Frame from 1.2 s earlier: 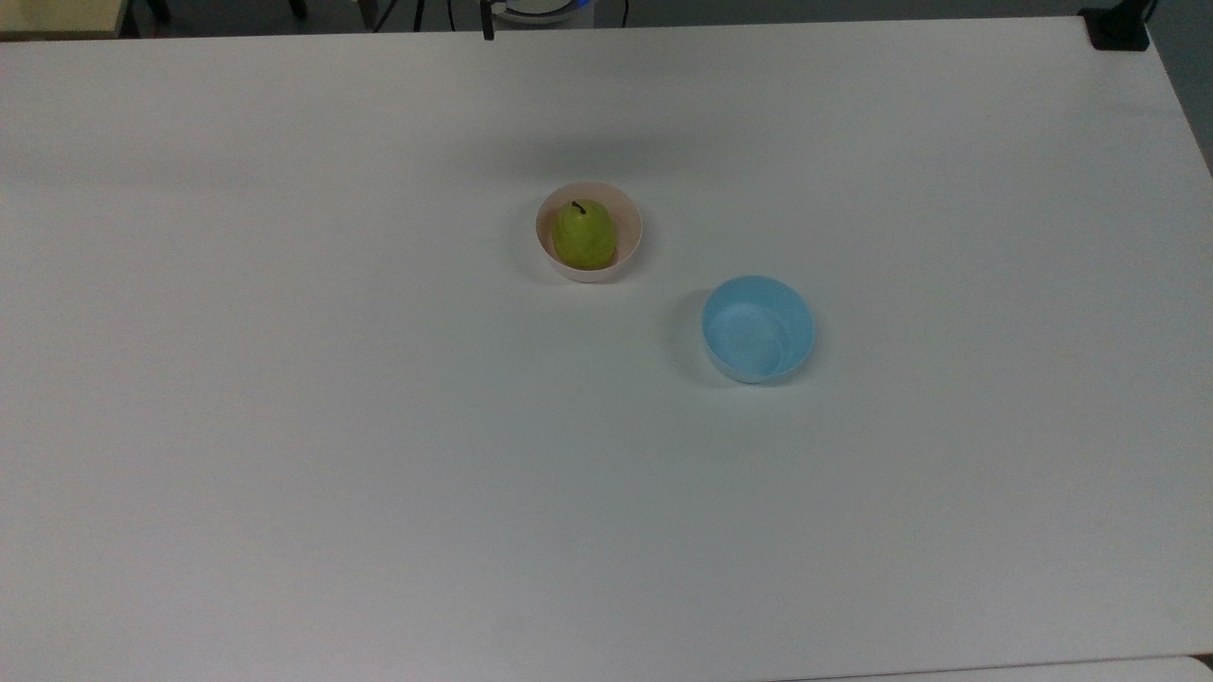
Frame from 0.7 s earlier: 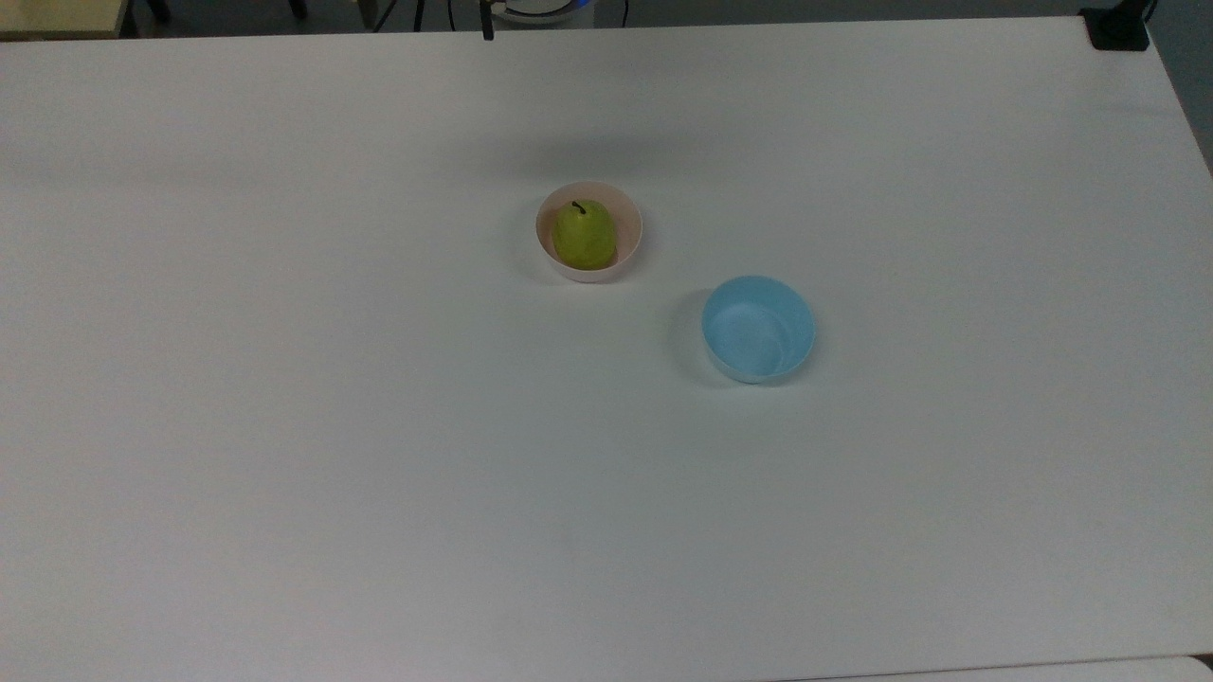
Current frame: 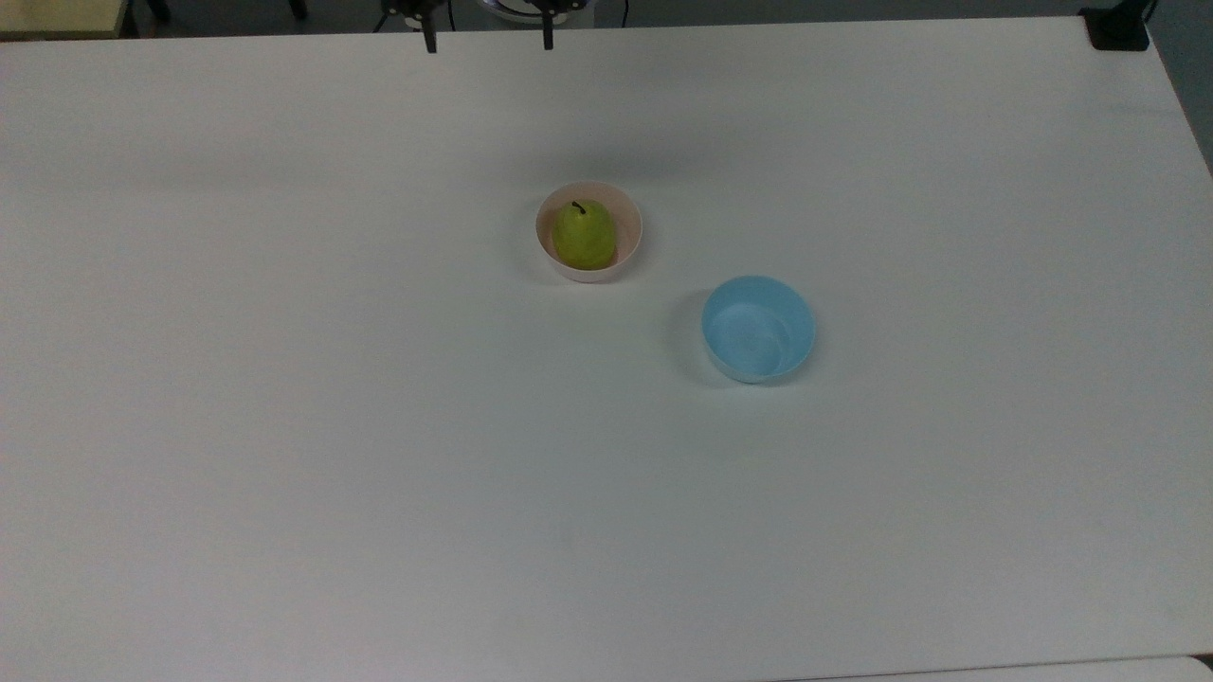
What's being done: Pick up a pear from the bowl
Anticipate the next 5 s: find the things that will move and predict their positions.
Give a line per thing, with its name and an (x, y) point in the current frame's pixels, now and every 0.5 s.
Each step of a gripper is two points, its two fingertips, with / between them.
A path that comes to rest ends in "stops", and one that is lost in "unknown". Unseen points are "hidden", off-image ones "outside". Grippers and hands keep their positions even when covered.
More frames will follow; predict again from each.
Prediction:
green pear: (584, 235) (584, 235) (584, 235) (584, 235) (586, 235) (592, 233) (593, 223) (559, 207) (452, 203) (358, 232) (328, 238)
black two-finger gripper: (432, 51)/(548, 49) (512, 130)/(611, 113) (539, 186)/(628, 167) (546, 219)/(627, 202) (562, 237)/(629, 221) (569, 241)/(622, 228) (566, 229)/(622, 218) (530, 210)/(589, 201) (421, 207)/(483, 202) (326, 233)/(385, 234) (286, 233)/(362, 235)

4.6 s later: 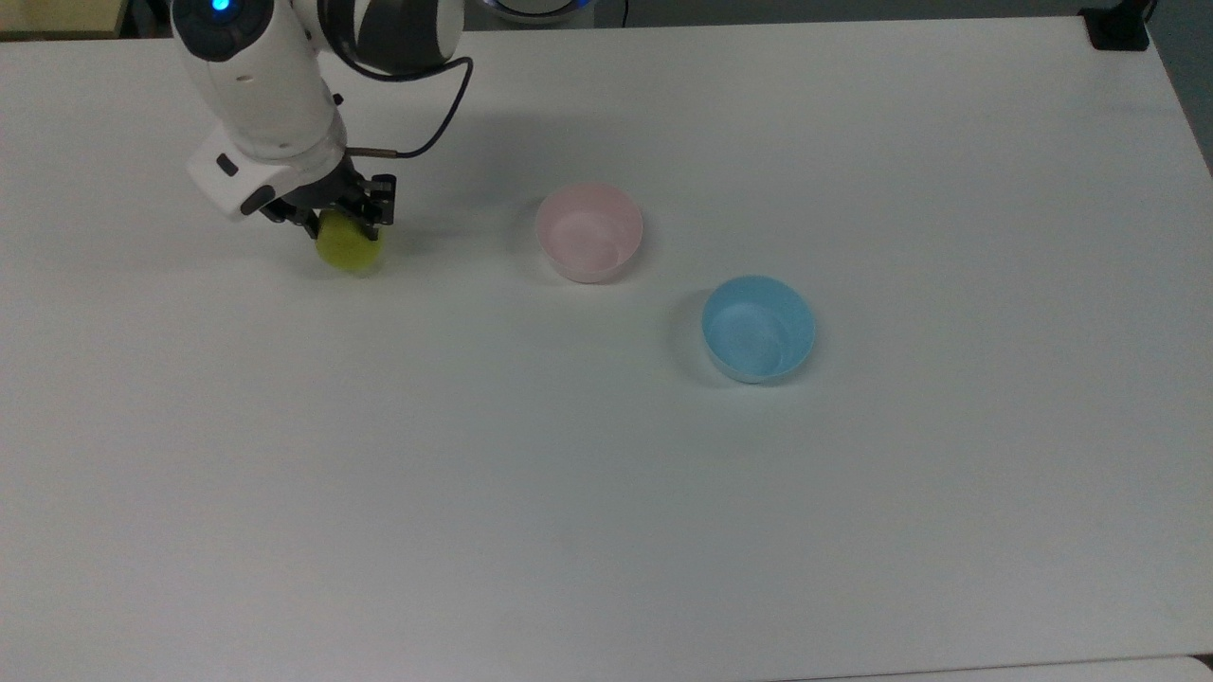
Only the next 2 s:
black two-finger gripper: (315, 237)/(373, 239) (282, 233)/(360, 235) (281, 226)/(375, 230) (355, 180)/(461, 188) (421, 64)/(536, 69)

